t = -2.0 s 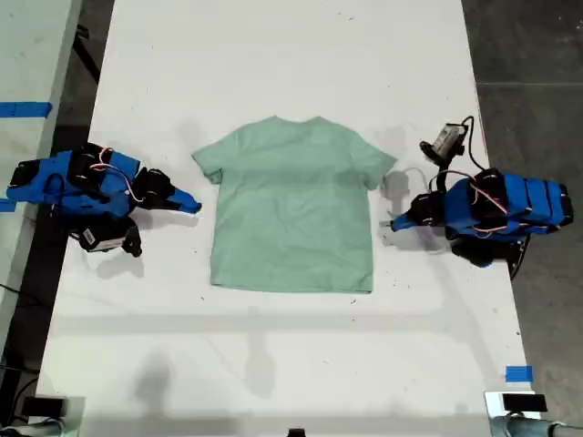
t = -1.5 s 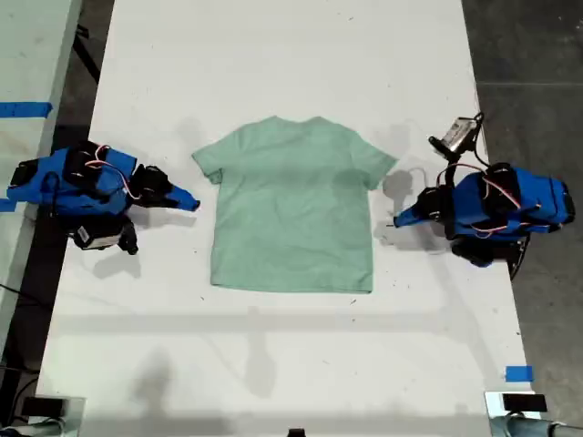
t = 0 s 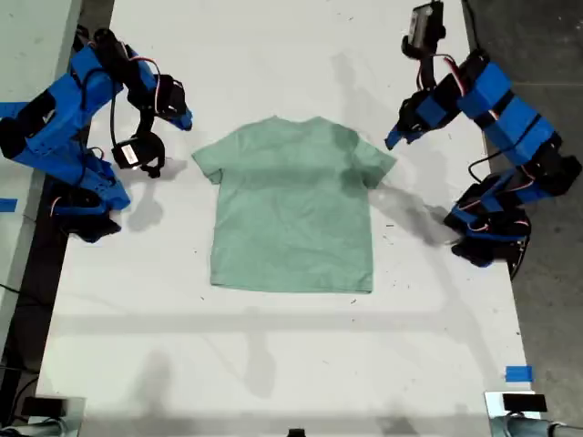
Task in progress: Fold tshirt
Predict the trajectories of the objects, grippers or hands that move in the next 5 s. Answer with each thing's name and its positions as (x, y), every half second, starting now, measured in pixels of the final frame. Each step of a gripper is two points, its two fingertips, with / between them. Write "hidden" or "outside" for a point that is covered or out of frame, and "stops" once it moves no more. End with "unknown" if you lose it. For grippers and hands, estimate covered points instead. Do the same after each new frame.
green t-shirt: (293, 202) (297, 200) (302, 199) (311, 196) (305, 198) (303, 200) (303, 200) (302, 200) (303, 200) (289, 195) (282, 192)
robot's left gripper: (186, 126)/(186, 126) (189, 124)/(189, 124) (191, 125)/(191, 125) (192, 126)/(192, 126) (192, 126)/(192, 126) (194, 126)/(195, 126) (191, 124)/(216, 125) (211, 131)/(237, 134) (212, 147)/(233, 150) (215, 143)/(216, 143) (203, 109)/(203, 109)
robot's right gripper: (406, 139)/(395, 141) (403, 149)/(381, 154) (397, 157)/(385, 161) (404, 141)/(403, 141) (349, 143)/(348, 143) (320, 165)/(301, 173) (359, 144)/(342, 151) (379, 151)/(362, 157) (389, 154)/(373, 159) (395, 158)/(379, 162) (398, 160)/(382, 164)

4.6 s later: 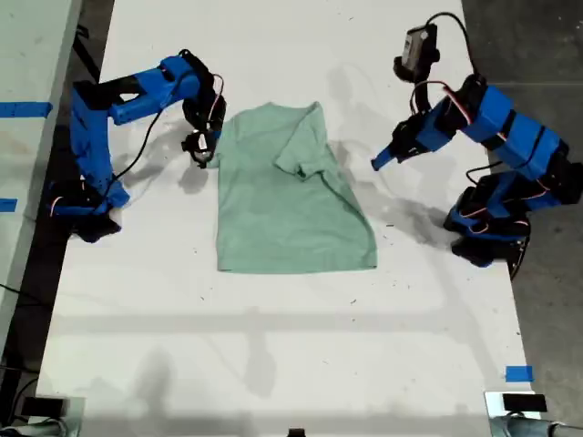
green t-shirt: (286, 194) (281, 192) (276, 189) (274, 188) (274, 188) (275, 188) (276, 188) (277, 188) (284, 190) stops
robot's left gripper: (209, 138)/(210, 138) (215, 110)/(215, 110) (267, 124)/(268, 124) (271, 121)/(295, 120) (223, 171)/(245, 171) (207, 212)/(229, 213) (209, 218)/(231, 219) (206, 216)/(226, 216) (205, 212)/(211, 212) stops
robot's right gripper: (396, 158)/(381, 162) (397, 160)/(382, 164) (397, 163)/(382, 167) (401, 168)/(386, 171) (399, 183)/(386, 187) (385, 202)/(365, 210) (363, 215)/(344, 224) (355, 219)/(345, 223) (359, 218)/(358, 219) (367, 212)/(366, 212) (328, 216)/(327, 217)

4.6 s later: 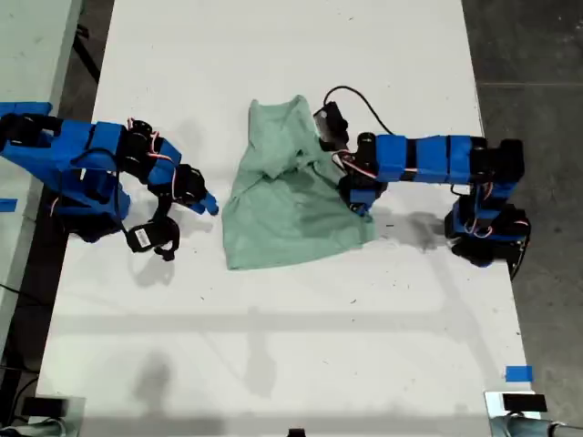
green t-shirt: (289, 191) (286, 190) (283, 189) (281, 188) (281, 188) (277, 188) (272, 188) stops
robot's left gripper: (205, 212)/(211, 212) (205, 212)/(211, 212) (206, 212)/(223, 212) (205, 216)/(225, 216) (214, 220)/(231, 222) (212, 219)/(213, 219) (221, 211)/(222, 211) (252, 214)/(262, 216) (233, 201)/(255, 206) (199, 207)/(224, 210) (198, 219)/(215, 219)
robot's right gripper: (363, 210)/(362, 210) (319, 220)/(318, 220) (328, 215)/(304, 224) (367, 187)/(345, 194) (377, 190)/(355, 197) (385, 190)/(363, 196) (385, 191)/(363, 196) (383, 193)/(361, 198) (384, 198)/(363, 202) (360, 218)/(335, 226) (318, 230)/(292, 239)

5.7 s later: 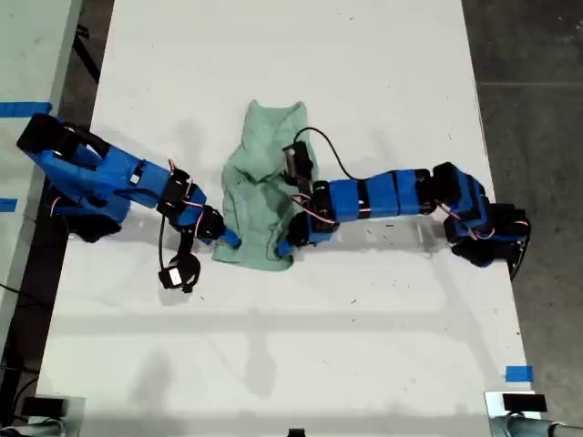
green t-shirt: (270, 188) (270, 187) (270, 186) (271, 194) (273, 208) (274, 201) (273, 180) stops
robot's left gripper: (214, 243)/(232, 246) (213, 247)/(230, 249) (224, 244)/(233, 247) (233, 262)/(234, 262) (244, 283)/(245, 283) (254, 197)/(254, 198) (245, 151)/(248, 151) (173, 69)/(191, 58) (180, 128)/(181, 126) (195, 200)/(195, 200) (197, 208)/(197, 208)
robot's right gripper: (312, 243)/(287, 252) (304, 241)/(281, 249) (300, 243)/(290, 247) (315, 252)/(314, 253) (315, 265)/(314, 266) (295, 193)/(294, 193) (290, 159)/(289, 159) (378, 81)/(357, 79) (414, 161)/(401, 161) (399, 223)/(399, 223) (368, 212)/(368, 212)

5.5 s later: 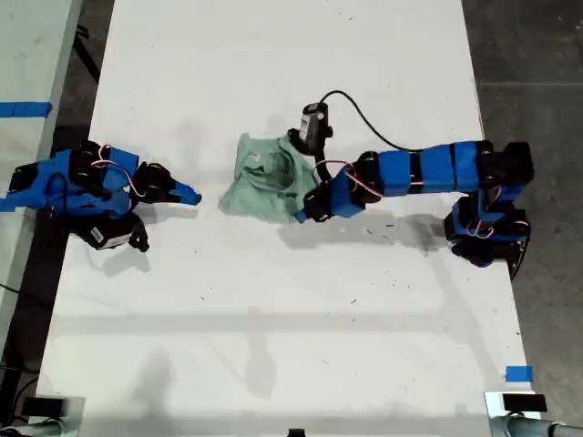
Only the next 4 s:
green t-shirt: (273, 180) (273, 180) (274, 179) (274, 179) (274, 179) (274, 179) (277, 170) (281, 155) (281, 155)
robot's right gripper: (299, 215)/(299, 215) (297, 217)/(297, 217) (292, 125)/(292, 125) (352, 108)/(352, 108) (330, 195)/(329, 195) (307, 213)/(307, 213) (284, 157)/(284, 157) (309, 140)/(309, 141) (372, 196)/(372, 196)

